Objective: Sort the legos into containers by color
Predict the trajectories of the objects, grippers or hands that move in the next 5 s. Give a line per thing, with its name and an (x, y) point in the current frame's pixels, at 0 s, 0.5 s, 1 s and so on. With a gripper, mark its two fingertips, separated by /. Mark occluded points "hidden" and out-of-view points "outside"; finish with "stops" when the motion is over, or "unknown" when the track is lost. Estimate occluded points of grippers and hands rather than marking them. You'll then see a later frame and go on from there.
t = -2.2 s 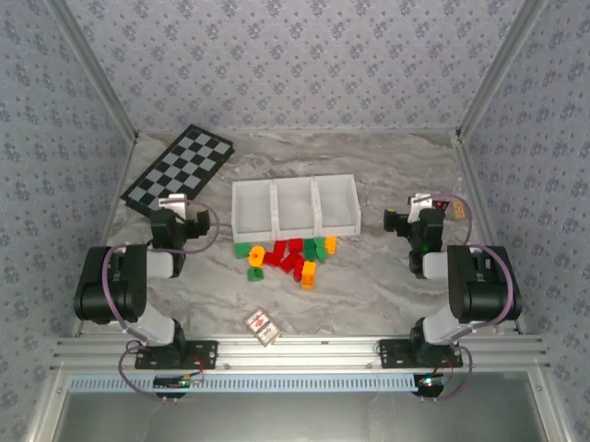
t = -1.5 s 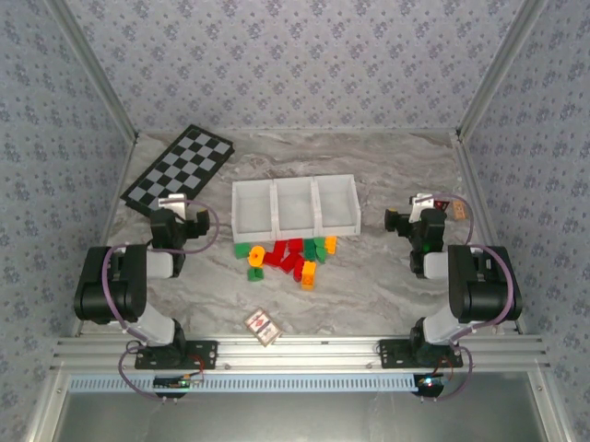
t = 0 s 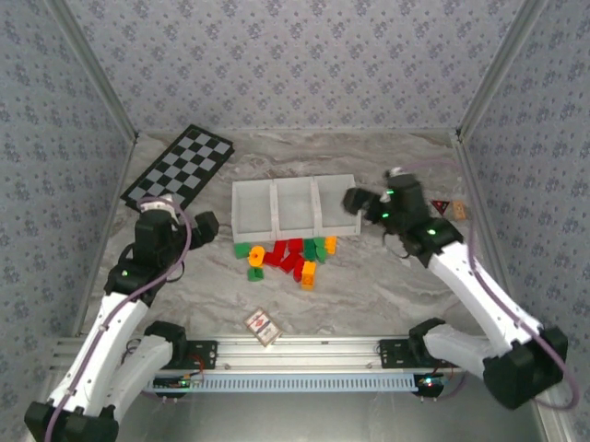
yellow square lego brick: (307, 282) hidden hidden hidden hidden hidden (336, 196) (334, 206) (331, 219) stops
robot's left gripper: (177, 228)/(208, 217) (174, 255)/(205, 243) (172, 256)/(203, 243) (172, 256)/(203, 244) (172, 257)/(203, 244) (171, 258)/(202, 245) (169, 258)/(200, 245) (169, 260)/(200, 247) stops
robot's right gripper: (350, 197)/(379, 207) (307, 269)/(335, 273) (297, 278)/(319, 281) (300, 280)/(316, 282) (310, 283)/(320, 283) (318, 226)/(329, 226) (332, 193)/(342, 193) (326, 200)/(336, 200) (327, 200)/(340, 199) (318, 231)/(336, 229) (308, 259)/(324, 258)

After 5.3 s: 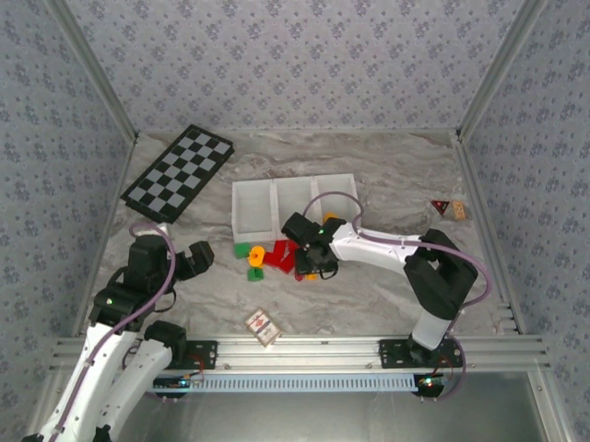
yellow square lego brick: (311, 271) (318, 271) (321, 269) (323, 263) (326, 236) (330, 210) (329, 204) stops
robot's left gripper: (172, 262)/(204, 249) (173, 262)/(205, 249) (173, 261)/(205, 249) (173, 262)/(205, 250) (176, 262)/(208, 252) (187, 260)/(218, 254) (195, 259)/(225, 254) stops
robot's right gripper: (304, 269)/(319, 267) (315, 271)/(328, 269) (314, 269)/(329, 266) (315, 265)/(324, 263) (320, 217)/(329, 216) (328, 196)/(337, 195) (325, 195)/(338, 194) (333, 207)/(347, 207) (335, 233)/(344, 234) (332, 238)/(337, 238) (332, 240)/(336, 240)

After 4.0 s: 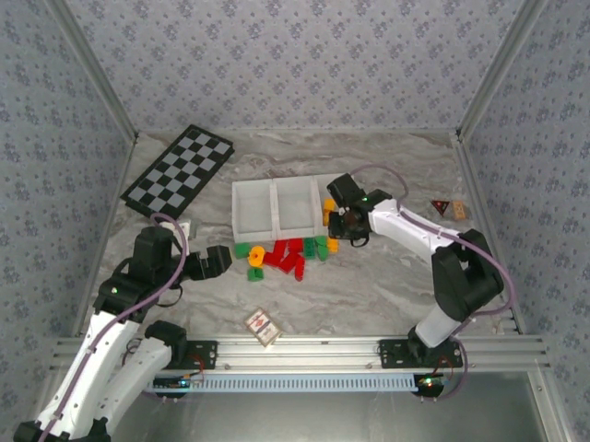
yellow oblong lego brick: (332, 244) (335, 248) (339, 251) (344, 255) (352, 260) (352, 260) (350, 254) (348, 246) (340, 215) (337, 195) (340, 196)
robot's right gripper: (336, 233)/(344, 233) (332, 238)/(337, 238) (332, 240)/(336, 240) (348, 255)/(353, 255) (356, 253)/(376, 256) (345, 261)/(365, 262) (345, 262)/(359, 262) (348, 260)/(357, 260) (338, 212)/(347, 212) (335, 193)/(343, 192) (334, 195)/(346, 194)

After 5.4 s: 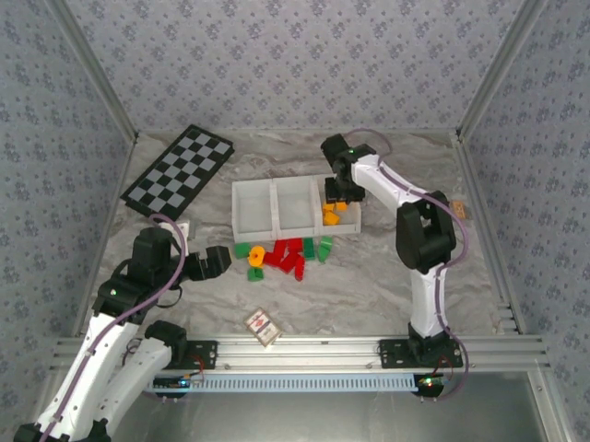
green rounded lego brick: (323, 254) (323, 254) (323, 254) (323, 255) (329, 257) (332, 257) (333, 257) (334, 257) hidden (297, 206) (290, 211)
robot's right gripper: (334, 201)/(350, 200) (326, 228)/(349, 231) (313, 245)/(334, 248) (315, 250)/(330, 252) (323, 255)/(336, 258) (328, 254)/(342, 256) (328, 258)/(342, 259) (330, 258)/(341, 259) (313, 223)/(323, 223) (292, 205)/(301, 205) (289, 209)/(303, 209)

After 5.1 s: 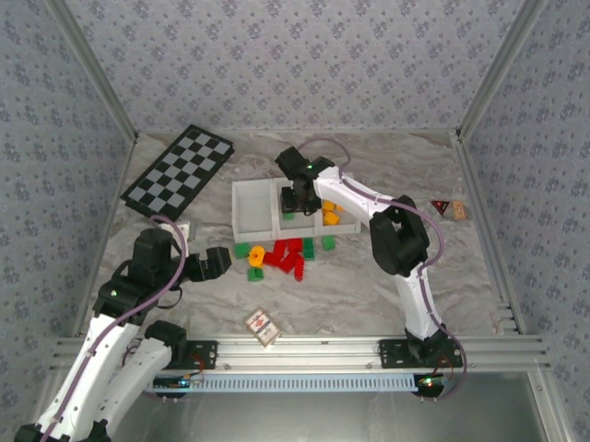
green square lego brick: (328, 243) (328, 243) (328, 243) (328, 243) (328, 243) (329, 245) (330, 245) (327, 239) (306, 211) (296, 204) hidden
robot's right gripper: (289, 210)/(303, 209) (296, 207)/(317, 206) (321, 231)/(344, 230) (323, 232)/(343, 231) (323, 235)/(341, 234) (319, 239)/(336, 237) (321, 242)/(336, 240) (322, 239)/(332, 237) (301, 200)/(310, 199) (290, 200)/(299, 198) (291, 211)/(303, 208)

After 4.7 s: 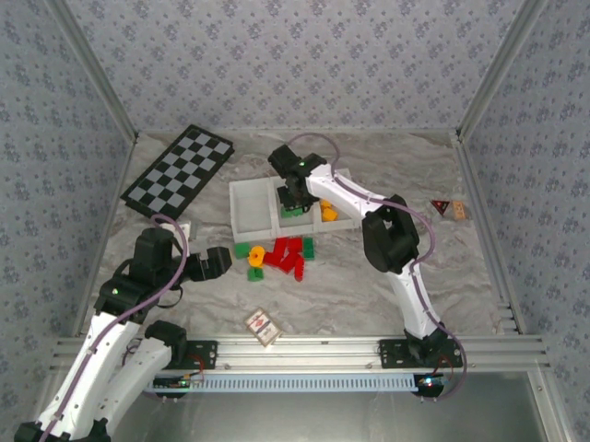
dark green long lego brick: (309, 249) (309, 249) (309, 249) (309, 249) (309, 249) (312, 249) (317, 247) stops
robot's right gripper: (292, 205)/(301, 203) (289, 210)/(304, 206) (297, 216)/(313, 213) (303, 242)/(319, 239) (300, 249)/(318, 245) (304, 254)/(321, 250) (316, 252)/(332, 249) (316, 250)/(335, 243) (307, 249)/(327, 239) (309, 249)/(326, 240) (314, 247)/(322, 243)

